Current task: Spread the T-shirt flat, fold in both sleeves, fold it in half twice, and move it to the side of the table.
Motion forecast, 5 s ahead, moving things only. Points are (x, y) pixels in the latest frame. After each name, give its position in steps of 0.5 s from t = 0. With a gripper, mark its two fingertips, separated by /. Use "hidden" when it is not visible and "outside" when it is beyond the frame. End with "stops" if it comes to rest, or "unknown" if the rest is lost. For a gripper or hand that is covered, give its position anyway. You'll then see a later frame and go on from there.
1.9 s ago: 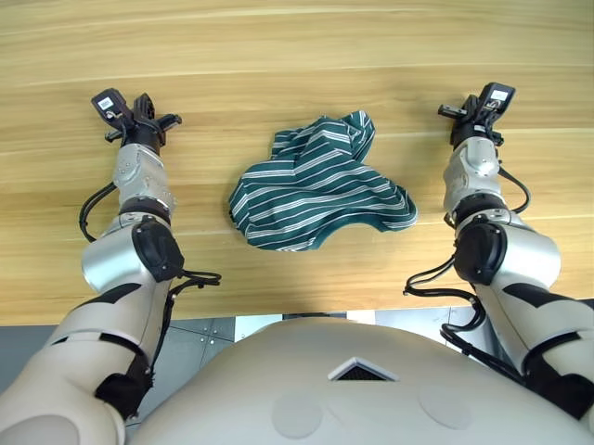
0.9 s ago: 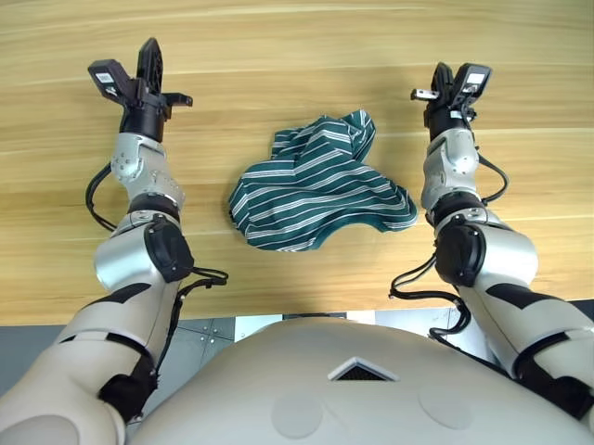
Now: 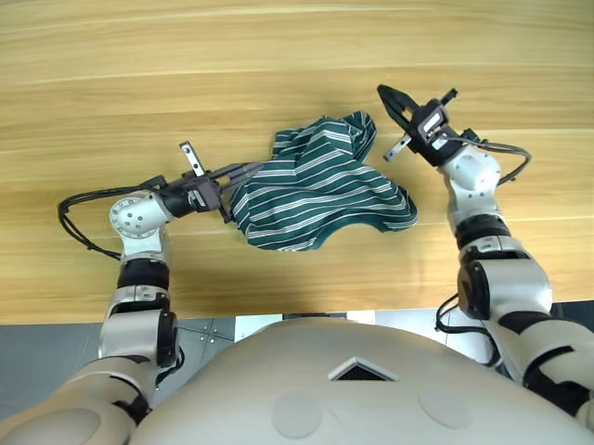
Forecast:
green striped T-shirt: (317, 187) (317, 187) (306, 174) (294, 160) (289, 157) (285, 156) stops
left gripper: (262, 163)/(263, 166) (271, 204)/(271, 209) (257, 199)/(257, 204) (243, 195)/(243, 200) (244, 201)/(243, 211) (249, 209)/(247, 225) (253, 218)/(250, 240) (234, 212)/(230, 252) (222, 196)/(215, 235) (211, 207)/(207, 228) (205, 212)/(204, 217)
right gripper: (381, 85)/(378, 88) (360, 131)/(359, 134) (367, 144)/(366, 148) (374, 158)/(374, 161) (372, 167)/(371, 175) (368, 176)/(366, 189) (365, 185)/(361, 203) (362, 191)/(359, 209) (358, 187)/(355, 204) (366, 184)/(364, 203) (360, 186)/(357, 204)

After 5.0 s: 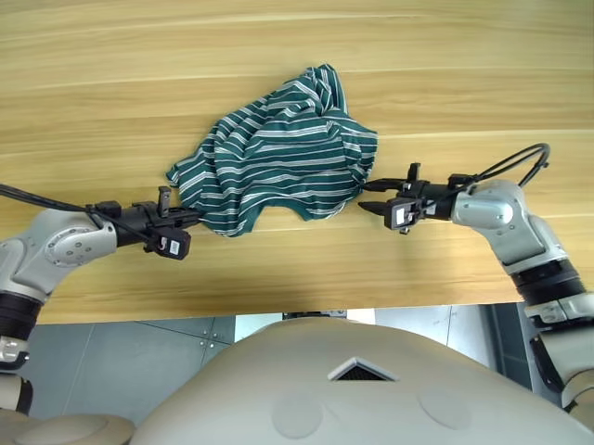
green striped T-shirt: (281, 156) (281, 156) (290, 136) (312, 85) (326, 88) (304, 186) hidden (313, 118) (315, 133) (316, 144) (316, 145)
left gripper: (205, 212)/(204, 217) (206, 212)/(204, 216) (195, 179)/(194, 184) (168, 99)/(168, 105) (152, 75)/(151, 82) (131, 64)/(131, 77) outside (228, 171)/(227, 177) (228, 200)/(227, 205) (227, 225)/(224, 240) (213, 144)/(226, 182)
right gripper: (360, 186)/(357, 204) (357, 187)/(356, 197) (388, 153)/(388, 158) (471, 68)/(469, 70) (523, 53)/(522, 56) (541, 208)/(541, 216) outside (437, 152)/(437, 158) (424, 195)/(424, 202) (400, 229)/(402, 250) (415, 204)/(405, 239)

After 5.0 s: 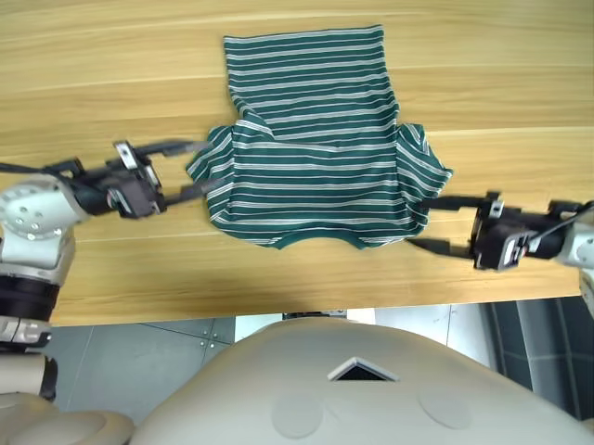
left gripper: (213, 144)/(226, 182) (198, 152)/(197, 156) (218, 186)/(217, 191) (216, 189)/(215, 193) (214, 191)/(213, 195) (207, 182)/(207, 186) (199, 169)/(199, 173) (192, 160)/(192, 166) (187, 170)/(186, 178) (181, 179)/(179, 191) (190, 179)/(189, 186)
right gripper: (415, 204)/(405, 239) (445, 137)/(444, 141) (438, 149)/(438, 153) (438, 148)/(438, 152) (438, 147)/(438, 150) (439, 148)/(439, 152) (441, 151)/(441, 155) (442, 154)/(442, 157) (444, 157)/(444, 161) (445, 161)/(445, 164) (441, 166)/(441, 169)

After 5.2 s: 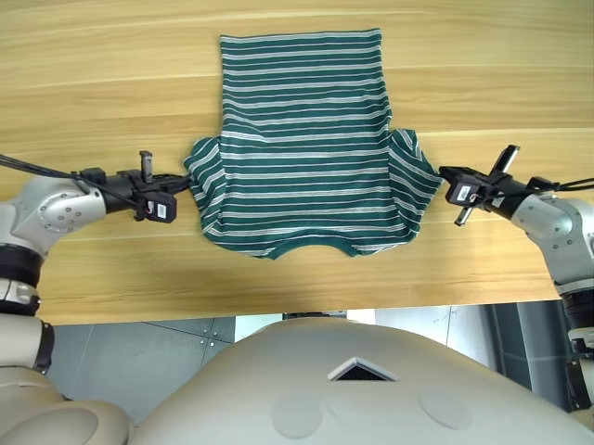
left gripper: (195, 178)/(194, 183) (193, 163)/(192, 168) (211, 162)/(211, 167) (227, 161)/(228, 170) (239, 160)/(244, 176) (251, 158)/(260, 183) (258, 154)/(269, 188) (257, 146)/(269, 189) (256, 137)/(268, 191) stops
right gripper: (439, 168)/(439, 172) (434, 172)/(434, 176) (431, 173)/(431, 177) (428, 172)/(428, 176) (425, 170)/(425, 174) (422, 167)/(422, 171) (421, 167)/(421, 172) (425, 171)/(425, 179) (428, 174)/(429, 185) (434, 170)/(432, 186) (440, 164)/(436, 186)

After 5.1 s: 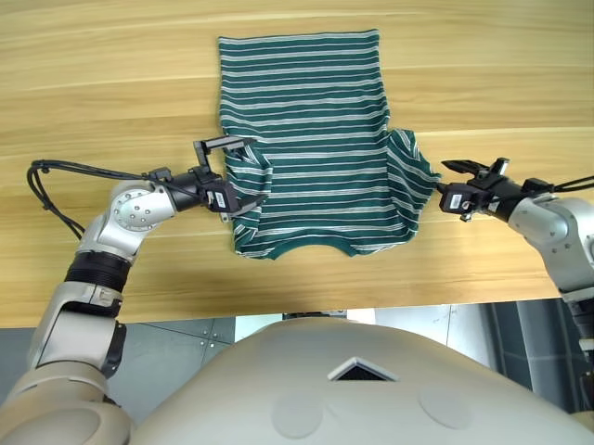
left gripper: (257, 140)/(267, 196) (257, 140)/(267, 195) (255, 139)/(266, 195) (256, 138)/(267, 195) (259, 138)/(270, 194) (261, 138)/(271, 194) (262, 139)/(271, 194) (263, 140)/(272, 195) (240, 179)/(247, 231) (236, 205)/(239, 251) (254, 214)/(252, 249)
right gripper: (441, 162)/(436, 185) (433, 171)/(432, 183) (424, 180)/(425, 184) (412, 160)/(412, 165) (360, 174)/(360, 179) (349, 173)/(349, 178) (345, 181)/(346, 186) (340, 133)/(329, 172) (388, 176)/(383, 223) (404, 207)/(403, 252) (379, 218)/(380, 249)

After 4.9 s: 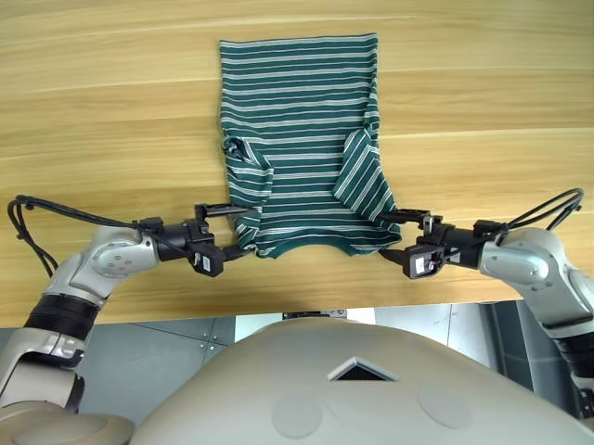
green striped T-shirt: (303, 147) (303, 147) (303, 147) (309, 150) (315, 152) (321, 154) (318, 142) (316, 130) (309, 157) (303, 183) (299, 199)
left gripper: (254, 210)/(253, 249) (251, 231)/(249, 248) (252, 239)/(251, 245) (248, 205)/(248, 210) (244, 171)/(244, 176) (240, 136)/(240, 142) (250, 111)/(251, 116) (260, 85)/(261, 90) (217, 59)/(228, 65) (175, 32)/(194, 40) (149, 16)/(175, 25)
right gripper: (377, 216)/(379, 251) (386, 225)/(387, 239) (388, 229)/(389, 235) (394, 191)/(395, 197) (401, 153)/(401, 159) (407, 115)/(407, 121) (394, 108)/(393, 114) (380, 102)/(379, 107) (358, 135)/(359, 160) (336, 168)/(339, 214) (323, 187)/(328, 247)

